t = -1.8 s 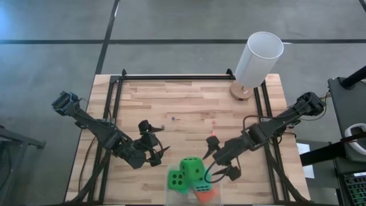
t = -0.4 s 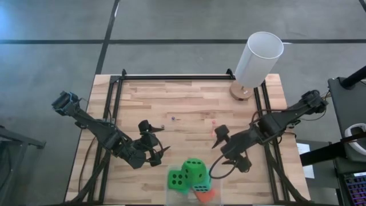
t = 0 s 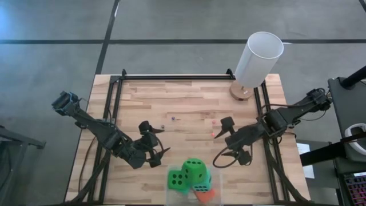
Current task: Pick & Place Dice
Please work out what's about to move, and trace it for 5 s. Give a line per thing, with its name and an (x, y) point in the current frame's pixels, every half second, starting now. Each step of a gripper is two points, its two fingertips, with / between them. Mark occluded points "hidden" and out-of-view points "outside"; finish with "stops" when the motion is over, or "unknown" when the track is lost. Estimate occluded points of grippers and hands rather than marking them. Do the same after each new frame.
robot's left gripper: (165, 131)/(170, 148) (150, 123)/(160, 135) (138, 123)/(151, 127) (136, 125)/(149, 127) (136, 126)/(149, 127) (139, 128)/(149, 128) (139, 128)/(147, 128) (142, 128)/(145, 128) stops
robot's right gripper: (222, 154)/(215, 139) (217, 146)/(212, 131) (215, 146)/(211, 130) stops

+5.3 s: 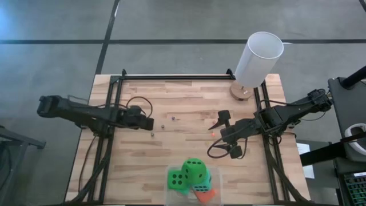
tiny dark die: hidden (156, 120) (158, 135) (171, 163) hidden hidden hidden hidden (196, 200) stops
robot's left gripper: (145, 123)/(147, 123) (155, 118)/(156, 120) (159, 134)/(159, 137) (172, 162)/(171, 165) (178, 185)/(177, 187) (178, 187)/(176, 191) (179, 186)/(175, 192) (176, 176)/(173, 183) (161, 141)/(162, 149) (149, 131)/(154, 136) (148, 130)/(153, 133)

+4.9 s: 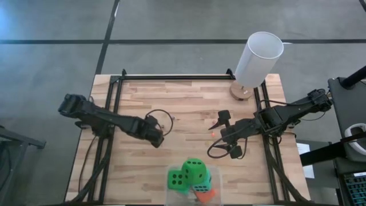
robot's left gripper: (149, 130)/(154, 134) (152, 132)/(157, 135) (151, 132)/(156, 135) (151, 132)/(156, 135) (151, 132)/(156, 135) (151, 133)/(155, 135) (151, 134)/(154, 136) (152, 133)/(153, 134) (153, 129)/(155, 130) (156, 126)/(158, 128) (162, 133)/(163, 135)

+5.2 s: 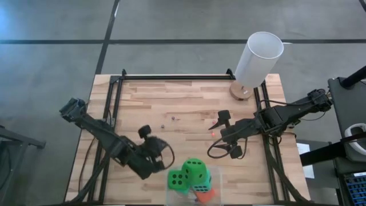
robot's left gripper: (166, 142)/(167, 144) (177, 178)/(177, 181) (177, 189)/(176, 191) (179, 192)/(177, 195) (180, 191)/(177, 197) (181, 188)/(178, 197) (181, 185)/(178, 195) (180, 185)/(176, 195) (178, 183)/(174, 192) (178, 184)/(175, 192) (173, 165)/(171, 175)

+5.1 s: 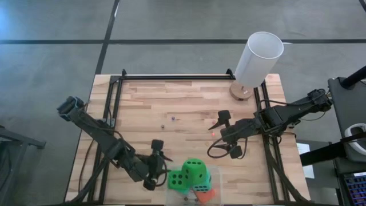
robot's left gripper: (173, 161)/(171, 170) (171, 151)/(171, 159) stops
robot's right gripper: (214, 146)/(209, 130) (219, 146)/(215, 131) (222, 146)/(220, 132) (220, 137)/(221, 125) (217, 130)/(219, 121) (213, 133)/(216, 125) (211, 133)/(214, 126) (211, 134)/(213, 127) (212, 132)/(213, 129) (213, 132)/(213, 130) (214, 129)/(215, 128)

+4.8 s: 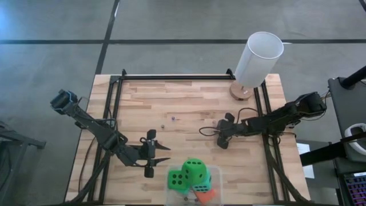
tiny orange die: (214, 131) (217, 126) (222, 135) (223, 162) (219, 173) (215, 183) (211, 194) hidden hidden hidden hidden
robot's right gripper: (214, 131)/(214, 129) (217, 127)/(217, 125) (222, 137)/(221, 134) (223, 164)/(222, 161) (217, 187)/(216, 185) (214, 200)/(212, 198) (212, 196)/(211, 194) (212, 195)/(208, 189) (212, 192)/(208, 186) (218, 189)/(214, 184) (223, 171)/(220, 166)

